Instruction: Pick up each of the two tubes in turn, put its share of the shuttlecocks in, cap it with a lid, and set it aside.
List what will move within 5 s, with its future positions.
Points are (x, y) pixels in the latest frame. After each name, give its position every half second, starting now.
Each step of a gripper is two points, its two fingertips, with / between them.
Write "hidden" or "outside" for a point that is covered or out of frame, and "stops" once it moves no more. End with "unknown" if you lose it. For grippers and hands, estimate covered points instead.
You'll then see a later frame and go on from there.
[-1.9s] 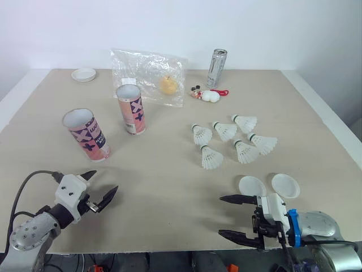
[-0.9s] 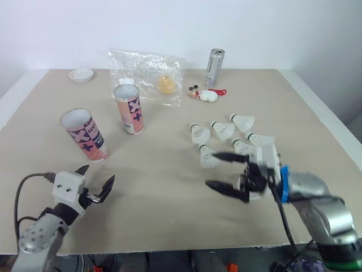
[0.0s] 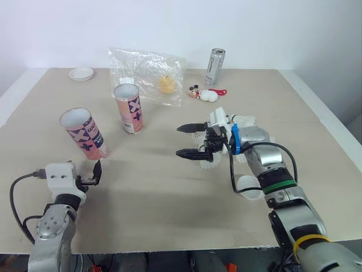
pink shuttlecock tube: (87, 135) (86, 134) (85, 133) (86, 131) (95, 135) (139, 154) (151, 159) (154, 160) (157, 160) stops
white shuttlecock: (210, 156) (210, 156) (210, 156) (210, 156) (210, 156) (210, 156) (210, 156) (210, 156) (210, 156) (208, 153) (213, 143)
left gripper: (71, 161)/(100, 160) (77, 154)/(105, 153) (83, 147)/(110, 146) (85, 143)/(110, 145) (94, 145)/(114, 152) (134, 159)/(138, 179) (140, 164)/(140, 184) (143, 164)/(142, 184) (146, 164)/(145, 184) stops
right gripper: (176, 129)/(175, 153) (176, 127)/(174, 151) (175, 126)/(173, 149) (174, 124)/(172, 148) (178, 125)/(175, 150) (193, 134)/(186, 160) (206, 153)/(193, 173) (207, 154)/(191, 169) (206, 151)/(187, 161) (206, 153)/(195, 159) (215, 151)/(211, 153)

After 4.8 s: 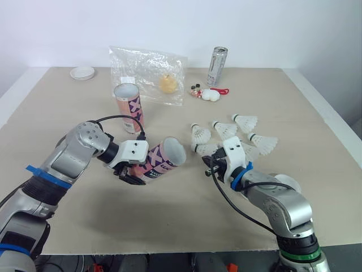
pink shuttlecock tube: (158, 160) (158, 159) (166, 152) (165, 153) (157, 154) (151, 155) (149, 155) (149, 155) (150, 155) (156, 153) (162, 151)
white shuttlecock: (206, 150) (224, 133) (199, 130) hidden hidden hidden hidden hidden hidden hidden hidden
white shuttlecock: (200, 133) (198, 134) (198, 134) (198, 134) (198, 134) (198, 134) (198, 134) (198, 134) (196, 128) (192, 132) (188, 136)
left gripper: (147, 164)/(146, 184) (147, 163)/(147, 183) (156, 160)/(155, 179) (155, 161)/(155, 180) (148, 161)/(147, 181) (141, 162)/(140, 181) (140, 163)/(139, 182) (140, 162)/(140, 181) (141, 162)/(140, 181) (147, 160)/(147, 179) (153, 159)/(153, 178)
right gripper: (206, 155)/(202, 158) (227, 143)/(225, 145) (206, 139)/(204, 141) (187, 124)/(188, 154) (204, 110)/(189, 131) (198, 132)/(180, 142) (196, 132)/(177, 142) (195, 128)/(181, 135) (193, 130)/(189, 132) (191, 129)/(189, 138) (189, 128)/(189, 144)

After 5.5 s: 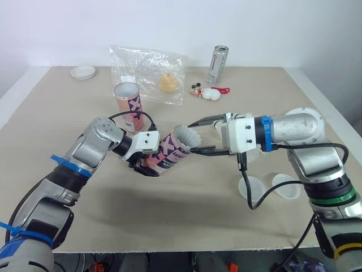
white shuttlecock: (184, 140) (176, 144) (175, 144) (175, 144) (175, 144) (175, 144) (174, 144) hidden hidden hidden hidden
white shuttlecock: (245, 151) (245, 151) (245, 151) (245, 151) (244, 149) (240, 131) (230, 113) (208, 125) (187, 136) (178, 142) (178, 144)
right gripper: (187, 126)/(189, 150) (238, 129)/(224, 146) (246, 156)/(228, 164) (245, 150)/(227, 156) (243, 148)/(230, 152) (238, 136)/(234, 138) (232, 116)/(230, 123) (223, 110)/(219, 127) (214, 104)/(209, 132) (198, 117)/(196, 139) (178, 142)/(180, 146)

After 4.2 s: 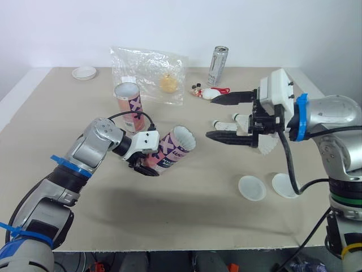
pink shuttlecock tube: (170, 150) (171, 150) (171, 150) (170, 150) (171, 150) (175, 149) (179, 152) (184, 156) (186, 156) stops
white shuttlecock: (179, 141) (178, 143) (178, 144) hidden (178, 144) (181, 143) (183, 144) (185, 148) (187, 149) (186, 148) (187, 151)
left gripper: (159, 156)/(159, 175) (161, 156)/(161, 175) (161, 156)/(161, 175) (161, 156)/(160, 175) (162, 157)/(162, 175) (166, 156)/(167, 175) (178, 158)/(182, 176) (187, 160)/(192, 178) (188, 160)/(194, 179) stops
right gripper: (210, 101)/(205, 134) (190, 127)/(189, 141) (175, 144)/(178, 147) (170, 148)/(172, 151) (173, 143)/(175, 146) (195, 123)/(196, 126) (218, 133)/(218, 135) (238, 150)/(237, 160) (249, 163)/(247, 185) (249, 168)/(248, 182) (247, 175)/(247, 178)

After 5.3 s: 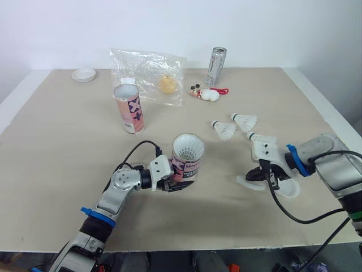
white plastic lid: (251, 182) (248, 188) (241, 161) (221, 131) (196, 133) (195, 138) (190, 142) (189, 141) (190, 140) (192, 136) (191, 140)
right gripper: (246, 176)/(246, 179) (245, 177)/(245, 180) (236, 147)/(237, 150) (215, 116)/(216, 119) (187, 118)/(188, 122) (185, 125)/(186, 128) (181, 129)/(182, 133) (182, 125)/(183, 129) (182, 124)/(184, 128) (184, 121)/(185, 125) (184, 126)/(187, 130)

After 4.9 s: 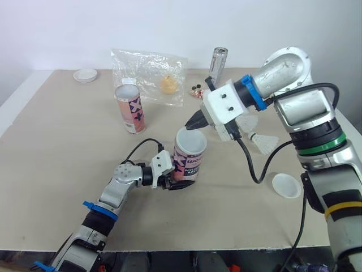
pink shuttlecock tube: (188, 156) (188, 156) (188, 156) (187, 155) (186, 156) (186, 156) (187, 158) (183, 159) (183, 159) (182, 160) (179, 161)
white plastic lid: (191, 140) (191, 140) (189, 139) (189, 139) (188, 140) (187, 141) (188, 144) (184, 145) (184, 145) (183, 145) (180, 147)
left gripper: (190, 162)/(195, 181) (190, 162)/(196, 181) (190, 162)/(195, 181) (190, 162)/(195, 180) (189, 162)/(194, 180) (188, 162)/(193, 181) (187, 160)/(194, 185) (179, 160)/(186, 189) (171, 163)/(176, 187) (163, 169)/(170, 194) (162, 171)/(169, 196)
right gripper: (185, 126)/(187, 129) (182, 126)/(188, 135) (188, 99)/(193, 117) (181, 129)/(182, 133) (180, 139)/(181, 141) (179, 144)/(180, 147) (223, 132)/(223, 138) (214, 158)/(212, 182) (195, 163)/(192, 188) (188, 162)/(185, 188) (182, 162)/(177, 189)

